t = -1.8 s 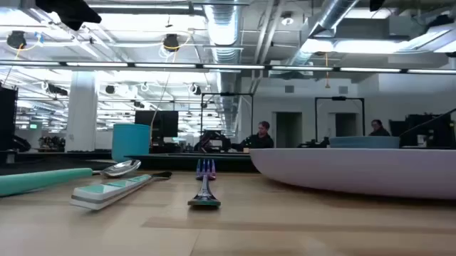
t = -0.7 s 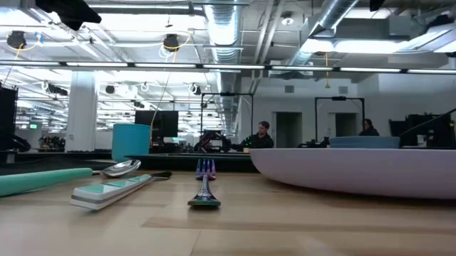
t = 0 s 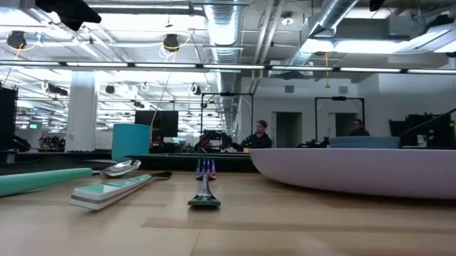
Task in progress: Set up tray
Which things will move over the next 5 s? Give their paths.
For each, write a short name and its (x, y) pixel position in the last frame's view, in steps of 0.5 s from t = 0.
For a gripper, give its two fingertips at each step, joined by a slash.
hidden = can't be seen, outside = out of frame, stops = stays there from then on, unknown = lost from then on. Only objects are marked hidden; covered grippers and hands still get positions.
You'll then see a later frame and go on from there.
robot's left gripper: (102, 23)/(102, 23) (105, 28)/(105, 28) (109, 38)/(109, 38) (120, 67)/(120, 67) (140, 66)/(140, 66) (139, 93)/(139, 93) (136, 109)/(136, 109) (142, 100)/(136, 101) (128, 108)/(118, 108) (125, 124)/(115, 123) (127, 127)/(117, 126)

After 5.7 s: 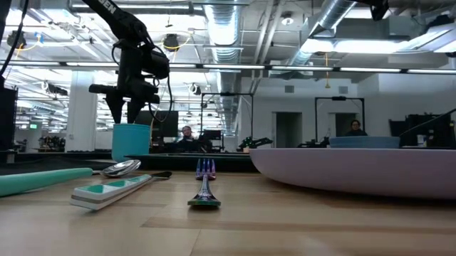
teal mug: (131, 143) (131, 143) (131, 143) (131, 143) (133, 142) (136, 142) (139, 140) (155, 121) (171, 126) (185, 138) (188, 141)
robot's left gripper: (128, 127)/(117, 126) (124, 133)/(113, 132) (130, 134)/(119, 134) (128, 134)/(117, 134) (124, 138)/(113, 137) (125, 139)/(120, 138) (126, 136)/(123, 136) (141, 114)/(139, 114) (170, 124)/(168, 125) (179, 136)/(177, 137) (178, 137)/(175, 137)

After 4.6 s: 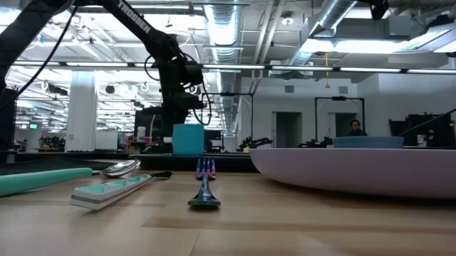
robot's left gripper: (178, 137)/(176, 137) (178, 137)/(175, 137) (178, 137)/(175, 137) (177, 137)/(173, 137) (178, 135)/(169, 137) (174, 129)/(164, 132) (166, 98)/(162, 100) (189, 65)/(187, 51) (181, 43)/(174, 25) (171, 10)/outside (173, 21)/(170, 11)
robot's right gripper: outside outside outside outside outside outside outside outside outside (322, 54)/(322, 56) (362, 106)/(361, 108)

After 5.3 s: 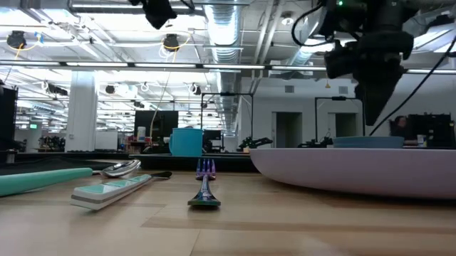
pale pink plate: (370, 171) (370, 171) (370, 171) (370, 171) (376, 145) (392, 162) (377, 135) (305, 96) (265, 127) (256, 145) (251, 150)
robot's left gripper: (176, 15)/(166, 1) (179, 42)/(169, 33) (178, 42)/(169, 32) (179, 39)/(169, 28) stops
robot's right gripper: (369, 122)/(367, 126) (369, 109)/(367, 114) (374, 122)/(375, 130) (396, 144)/(395, 148) (416, 182)/(409, 181) (413, 171)/(413, 171) (387, 140)/(387, 141) (314, 107)/(314, 107) (281, 128)/(282, 128) (275, 144)/(275, 144) (271, 151)/(271, 151)

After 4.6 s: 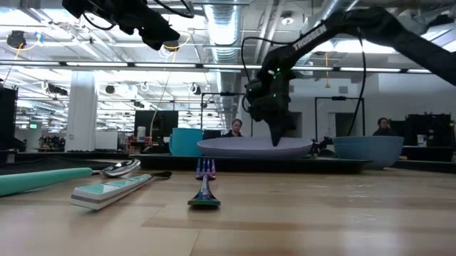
robot's right gripper: (274, 146)/(275, 146) (271, 151)/(271, 151) (270, 152)/(272, 153) (275, 129)/(278, 131) (290, 79)/(293, 82) (311, 57)/(313, 62) (330, 79)/(332, 83) (288, 123)/(291, 123) (299, 141)/(300, 141) stops

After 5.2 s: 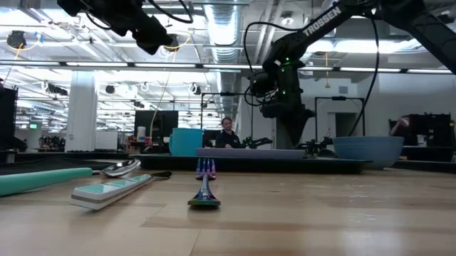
pale pink plate: (251, 155) (250, 155) (249, 155) (240, 155) stops
robot's left gripper: (171, 41)/(159, 30) (171, 42)/(159, 30) (171, 42)/(159, 30) (171, 42)/(159, 30) (171, 41)/(159, 29) (176, 40)/(165, 30) (178, 39)/(168, 29) stops
robot's right gripper: (297, 146)/(297, 146) (307, 157)/(307, 157) (302, 157)/(302, 157) (291, 158)/(291, 158) (293, 153)/(293, 153) (313, 122)/(313, 122) (357, 99)/(357, 99) (360, 105)/(363, 106) (352, 111)/(355, 112) (358, 134)/(360, 134) (363, 147)/(365, 147)

